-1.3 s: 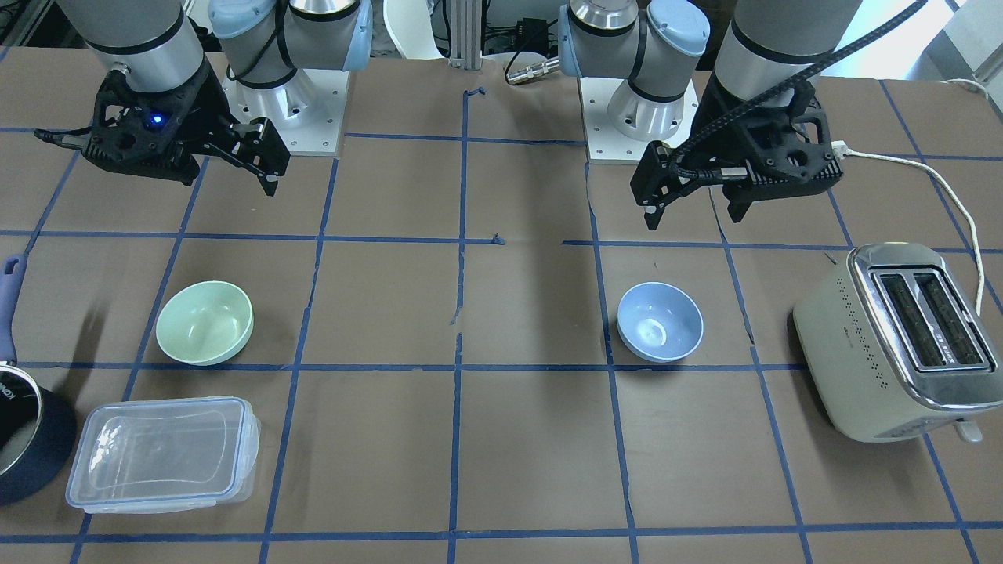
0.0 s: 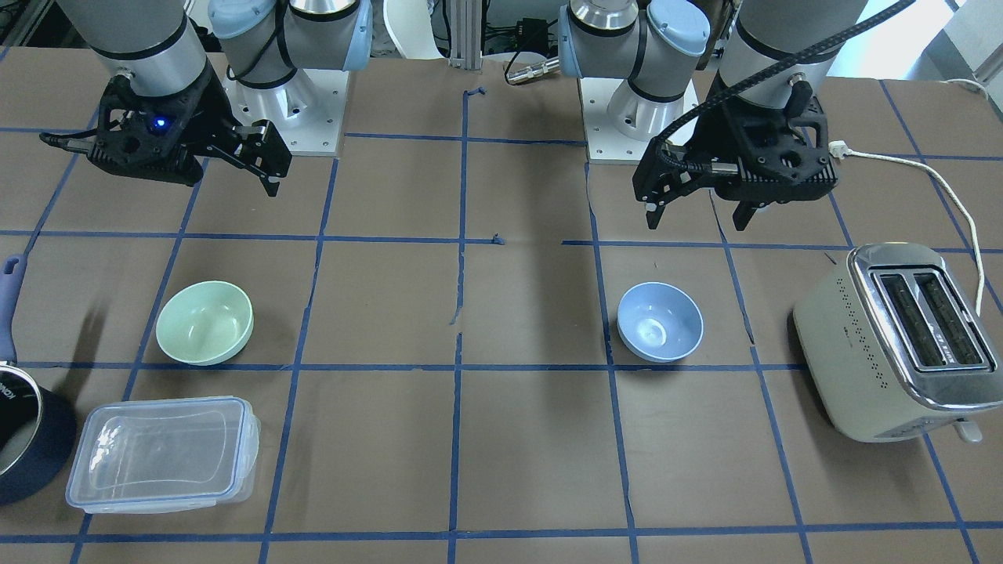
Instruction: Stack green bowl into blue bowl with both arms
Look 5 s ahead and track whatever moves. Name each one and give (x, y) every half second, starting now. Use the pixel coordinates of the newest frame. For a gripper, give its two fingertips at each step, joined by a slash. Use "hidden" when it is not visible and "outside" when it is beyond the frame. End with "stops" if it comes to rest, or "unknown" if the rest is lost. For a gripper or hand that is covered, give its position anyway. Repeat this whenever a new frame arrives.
blue bowl: (660, 321) (660, 321) (660, 321) (660, 321) (660, 321) (660, 321) (621, 321) (560, 322) (500, 322) (460, 318) (448, 312)
robot's left gripper: (736, 220)/(657, 221) (733, 217)/(654, 216) (728, 218)/(651, 218) (742, 238)/(668, 237) (751, 283)/(691, 283) (718, 304)/(666, 304) (696, 323)/(672, 323) (657, 339)/(654, 339) (560, 330)/(557, 330) (494, 319)/(491, 319) (491, 310)/(488, 310)
robot's right gripper: (273, 191)/(199, 182) (274, 191)/(199, 182) (274, 192)/(199, 183) (275, 192)/(201, 183) (271, 206)/(198, 196) (268, 281)/(199, 274) (252, 308)/(188, 307) (262, 316)/(202, 316) (270, 324)/(213, 327) (258, 330)/(239, 332) (243, 328)/(239, 329)

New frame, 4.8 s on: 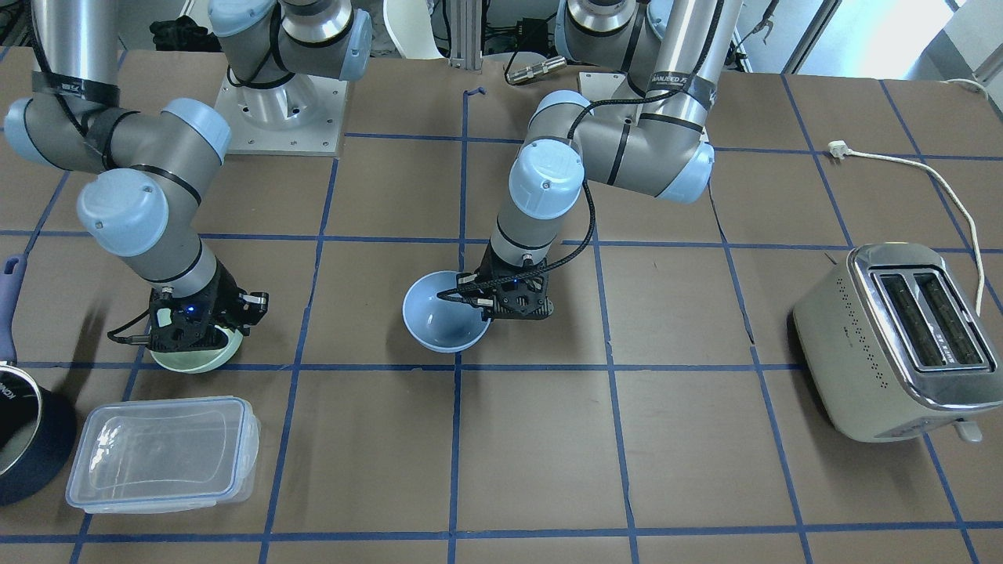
green bowl: (196, 331) (183, 331) (243, 315) (313, 297) (373, 293) (425, 297) (440, 302) (445, 305) stops
robot's left gripper: (489, 312)/(487, 312) (492, 309)/(488, 309) (538, 320)/(500, 320) (641, 291)/(571, 285) (718, 217)/(639, 215) (718, 229)/(641, 227) stops
robot's right gripper: (248, 330)/(244, 330) (235, 328)/(232, 328) (259, 323)/(255, 322) (354, 304)/(351, 303) (444, 303)/(441, 302) (479, 314)/(476, 313) (486, 313)/(483, 312) (496, 322)/(463, 312) (450, 327)/(386, 310) (341, 260)/(266, 249) (263, 176)/(179, 174)

